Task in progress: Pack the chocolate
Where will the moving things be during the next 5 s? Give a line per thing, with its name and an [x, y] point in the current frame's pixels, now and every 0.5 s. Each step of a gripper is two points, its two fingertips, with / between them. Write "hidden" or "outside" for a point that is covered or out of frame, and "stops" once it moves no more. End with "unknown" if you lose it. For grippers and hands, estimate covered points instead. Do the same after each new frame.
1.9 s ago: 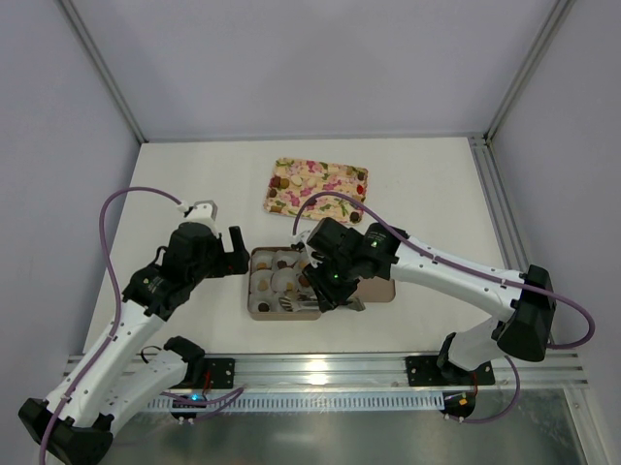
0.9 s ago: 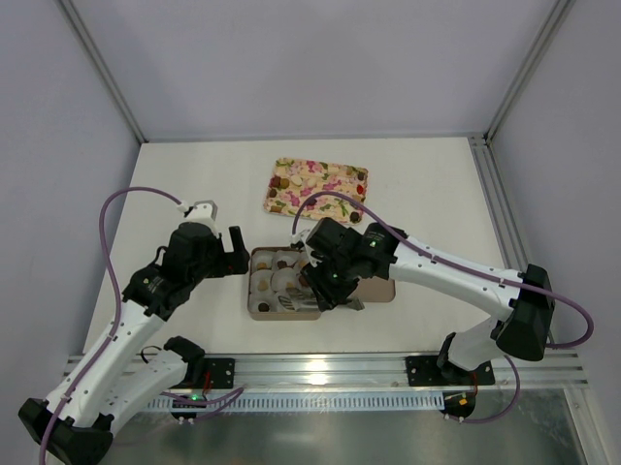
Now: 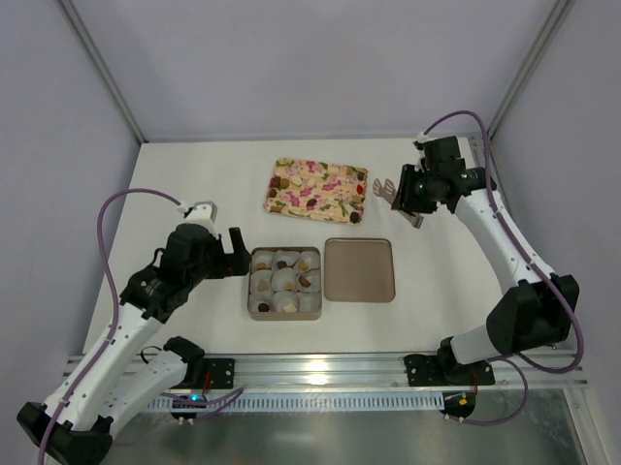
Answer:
metal tongs: [397, 202] [424, 192] [425, 201] stops
brown square tin lid: [359, 269] [359, 269] [359, 269] [359, 269] [359, 269] [358, 269] [360, 254] [359, 237] [354, 231] [349, 229] [334, 228]
robot's left gripper: [214, 257]/[249, 256] [217, 258]/[252, 257] [218, 259]/[253, 258] [218, 259]/[253, 258] [217, 259]/[252, 257] [220, 258]/[255, 257] [250, 251]/[281, 251] [287, 240]/[313, 237] [312, 233]/[332, 228] [331, 227]/[332, 226] [309, 219]/[311, 218]
robot's right gripper: [394, 208]/[405, 209] [420, 195]/[434, 200] [413, 206]/[437, 214] [415, 205]/[442, 215] [391, 267]/[406, 269] [390, 267]/[394, 267] [395, 255]/[395, 255] [401, 233]/[401, 233] [392, 228]/[392, 228] [383, 227]/[392, 229] [337, 267]/[361, 250]

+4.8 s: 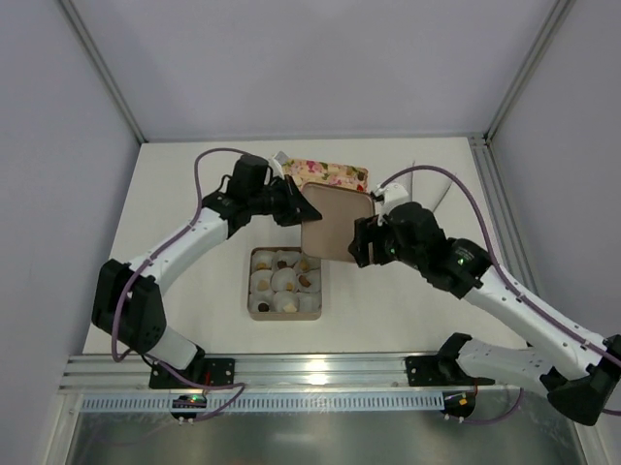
brown square tin lid: [338, 223] [327, 239] [323, 244] [324, 239] [320, 236] [310, 235] [282, 254] [279, 266] [282, 272] [286, 272] [288, 275]
robot's left gripper: [319, 218]/[320, 217] [306, 234]/[308, 232] [303, 238]/[305, 237] [280, 242]/[301, 222] [229, 196]/[254, 177] [218, 210]/[246, 195] [219, 252]/[247, 236] [222, 263]/[250, 247] [229, 267]/[257, 253] [233, 274]/[262, 261] [234, 276]/[263, 264]
robot's right gripper: [352, 246]/[376, 237] [321, 281]/[340, 256] [321, 261]/[324, 256] [323, 249]/[324, 247] [323, 241]/[324, 239] [313, 237]/[315, 236] [289, 252]/[289, 253] [287, 258]/[287, 259] [292, 267]/[292, 268] [297, 266]/[298, 268] [309, 267]/[311, 270]

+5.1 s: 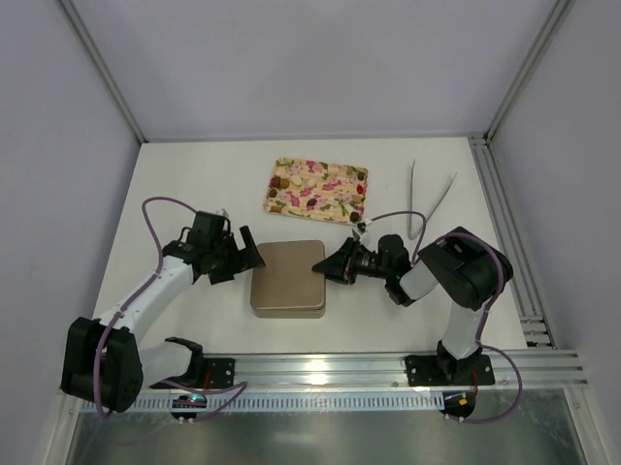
robot's left gripper: [234, 276]/[264, 264] [235, 276]/[264, 264] [236, 277]/[266, 265] [245, 279]/[275, 269] [252, 277]/[282, 269] [257, 275]/[288, 270] [257, 275]/[289, 271] [259, 276]/[287, 269] [260, 277]/[286, 267] [262, 280]/[286, 272] [249, 277]/[279, 271]
robot's right gripper: [313, 267]/[315, 270] [324, 267]/[325, 271] [328, 270]/[332, 275] [329, 268]/[336, 274] [320, 273]/[329, 278] [317, 278]/[328, 282] [317, 279]/[327, 282] [318, 278]/[327, 280] [320, 277]/[329, 279] [324, 274]/[334, 276] [324, 261]/[335, 263]

